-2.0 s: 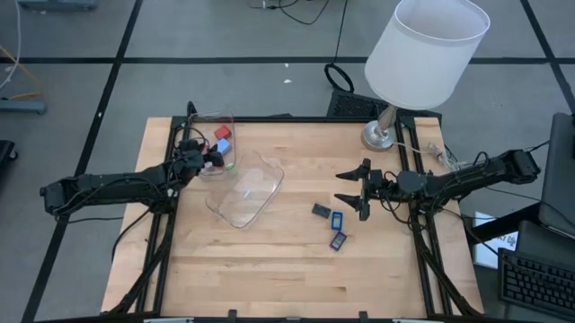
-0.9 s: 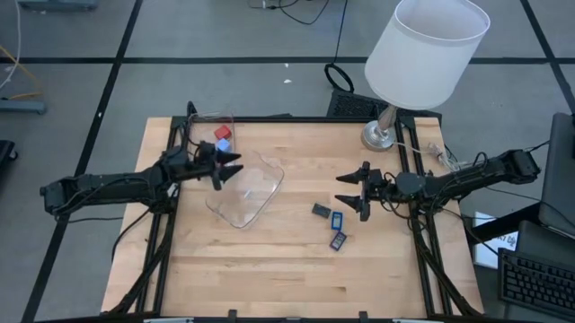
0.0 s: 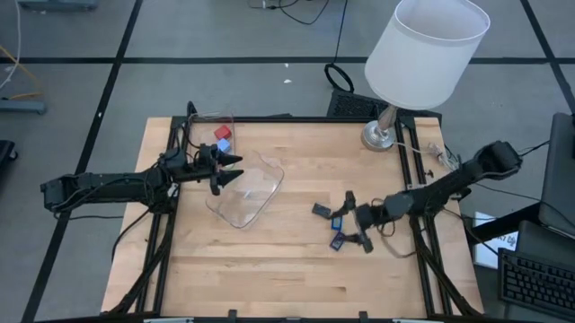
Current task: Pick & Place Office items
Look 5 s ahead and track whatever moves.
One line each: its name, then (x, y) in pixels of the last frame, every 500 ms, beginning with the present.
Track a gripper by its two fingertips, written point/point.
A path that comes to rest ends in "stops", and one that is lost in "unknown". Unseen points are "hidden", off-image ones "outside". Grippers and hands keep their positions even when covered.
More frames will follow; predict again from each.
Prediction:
purple stamp: (338, 240) (338, 240) (338, 240) hidden (341, 237) (341, 237) (341, 237) (341, 238) (333, 226) (325, 213) (318, 200)
blue stamp: (337, 221) (337, 221) (337, 221) (336, 221) (330, 224) (325, 227) (322, 228) stops
robot's left gripper: (243, 159)/(244, 171) (243, 159)/(244, 171) (243, 159)/(244, 171) (243, 159)/(244, 170) (243, 159)/(245, 171) (243, 159)/(245, 171) (243, 159)/(245, 171) (243, 159)/(245, 171) (243, 159)/(245, 171) (244, 163)/(245, 173) (259, 171)/(261, 182)
robot's right gripper: (334, 238)/(327, 219) (335, 250)/(330, 232) (340, 253)/(335, 236) (331, 238)/(331, 221) (337, 248)/(335, 231) (344, 246)/(343, 229) (347, 246)/(346, 232) (347, 243)/(346, 233) (342, 235)/(341, 226) (317, 204)/(319, 194) (313, 184)/(316, 175)

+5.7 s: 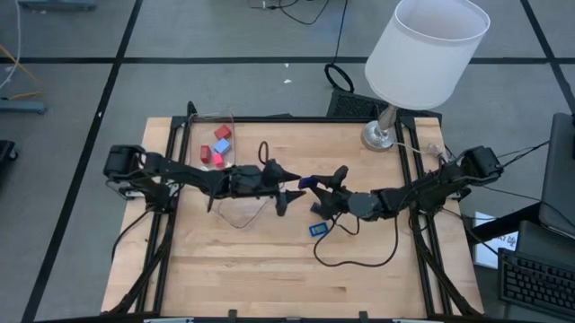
purple stamp: (308, 182) (307, 181) (306, 181) (303, 180) (299, 179) (268, 170) (259, 172) (256, 176) (254, 181) (253, 185) (252, 190)
robot's left gripper: (301, 177)/(305, 191) (302, 177)/(307, 190) (304, 180)/(305, 184) (299, 174)/(300, 177) (294, 176)/(295, 180) (266, 172)/(267, 175) (251, 171)/(253, 173) (252, 174)/(254, 176) (251, 172)/(256, 176) (251, 161)/(255, 169) (246, 150)/(251, 159)
robot's right gripper: (309, 184)/(312, 176) (309, 185)/(312, 176) (309, 184)/(312, 176) (308, 187)/(313, 176) (322, 187)/(327, 173) (332, 186)/(337, 173) (332, 181)/(338, 168) (332, 181)/(338, 168) (332, 181)/(338, 168) (330, 193)/(333, 179) (325, 209)/(329, 198)

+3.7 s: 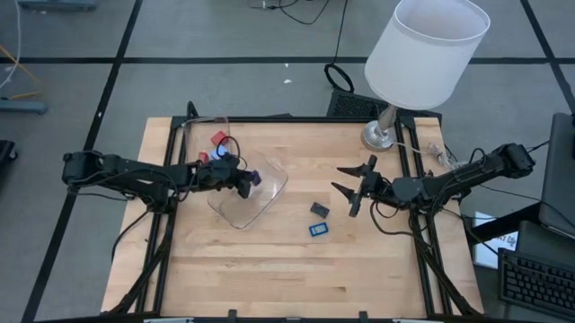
purple stamp: (254, 178) (253, 182) (252, 187) stops
robot's left gripper: (252, 173)/(255, 176) (252, 168)/(257, 173) (248, 155)/(251, 165) (249, 154)/(254, 162) (253, 156)/(259, 165) (254, 157)/(259, 165) (253, 157)/(259, 165) (253, 157)/(259, 165) (253, 157)/(259, 165) (257, 162)/(261, 171) (268, 183)/(267, 196)
robot's right gripper: (332, 181)/(338, 168) (332, 181)/(338, 169) (324, 197)/(329, 184) (325, 214)/(330, 203) (321, 218)/(325, 207) (319, 217)/(323, 206) (318, 220)/(321, 209) (319, 217)/(321, 212) (316, 216)/(317, 212) (316, 208)/(317, 204) (315, 213)/(316, 209)

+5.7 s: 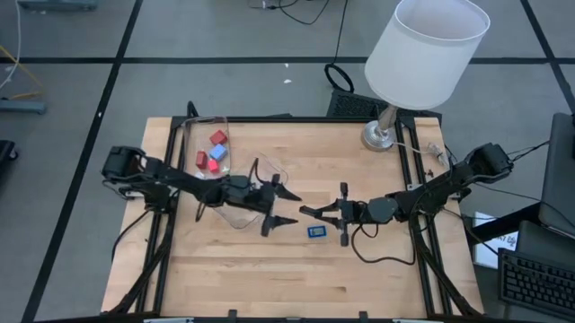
black stamp: (309, 212) (309, 213) (309, 214) (309, 214) (309, 214) (309, 214) (309, 214) (311, 214) (312, 214) (306, 203) (289, 192)
robot's left gripper: (301, 201)/(298, 222) (310, 203)/(307, 223) (310, 206)/(307, 221) (309, 207)/(308, 220) (309, 208)/(307, 220) (309, 208)/(307, 220) (309, 208)/(307, 220) (308, 211)/(307, 216) (308, 211)/(308, 216) (307, 208)/(307, 212) (280, 185)/(280, 189)
robot's right gripper: (314, 215)/(314, 211) (314, 217)/(314, 213) (314, 217)/(314, 213) (314, 217)/(314, 213) (314, 217)/(315, 213) (315, 217)/(315, 213) (315, 217)/(315, 213) (315, 217)/(315, 213) (315, 217)/(315, 212) (321, 219)/(321, 206) (326, 219)/(326, 205)

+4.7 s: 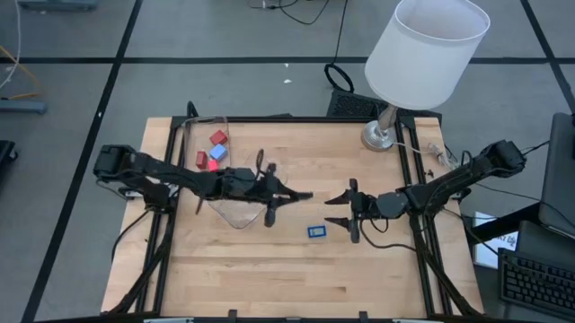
black stamp: (303, 196) (279, 189) (256, 183) (254, 191) (254, 191) (254, 191) (254, 191) (254, 191) (254, 191) hidden hidden
blue stamp: (316, 231) (316, 231) (316, 231) (316, 231) (316, 231) (316, 232) (315, 233) (314, 231) (314, 218) (313, 202) (311, 197)
robot's left gripper: (300, 197)/(300, 201) (265, 182)/(265, 185) (257, 180)/(259, 184) (259, 179)/(261, 183) (264, 174)/(267, 180) (264, 173)/(269, 185) (264, 173)/(269, 185) (264, 173)/(269, 185) (266, 173)/(271, 185) (276, 182)/(278, 194) (300, 190)/(302, 203)
robot's right gripper: (324, 218)/(325, 203) (326, 219)/(326, 205) (325, 218)/(325, 204) (325, 219)/(326, 205) (321, 234)/(321, 220) (319, 243)/(318, 227) (318, 237)/(318, 227) (317, 236)/(316, 226) (316, 222)/(317, 212) (318, 203)/(320, 193) (312, 201)/(314, 192)

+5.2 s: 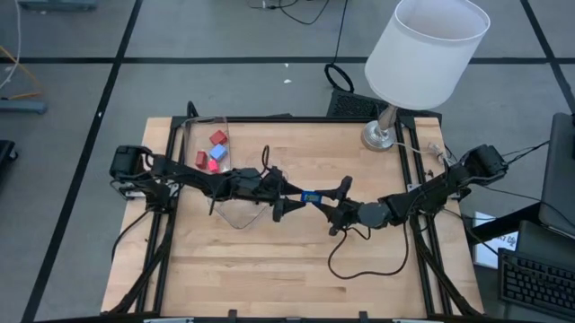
blue stamp: (311, 196) (311, 196) (297, 187) (284, 177) (260, 179) (269, 184) stops
robot's left gripper: (304, 192)/(306, 204) (306, 192)/(307, 202) (305, 192)/(306, 195) (280, 176)/(282, 179) (256, 179)/(258, 181) (260, 183)/(263, 190) (202, 203)/(191, 215) (222, 193)/(216, 205) (225, 186)/(221, 198) stops
robot's right gripper: (313, 201)/(315, 191) (312, 201)/(315, 192) (312, 201)/(315, 190) (320, 197)/(326, 183) (321, 196)/(327, 183) (323, 198)/(328, 184) (352, 196)/(357, 182) (351, 217)/(348, 203) (360, 208)/(355, 195) (357, 197)/(357, 184) (357, 197)/(357, 184)

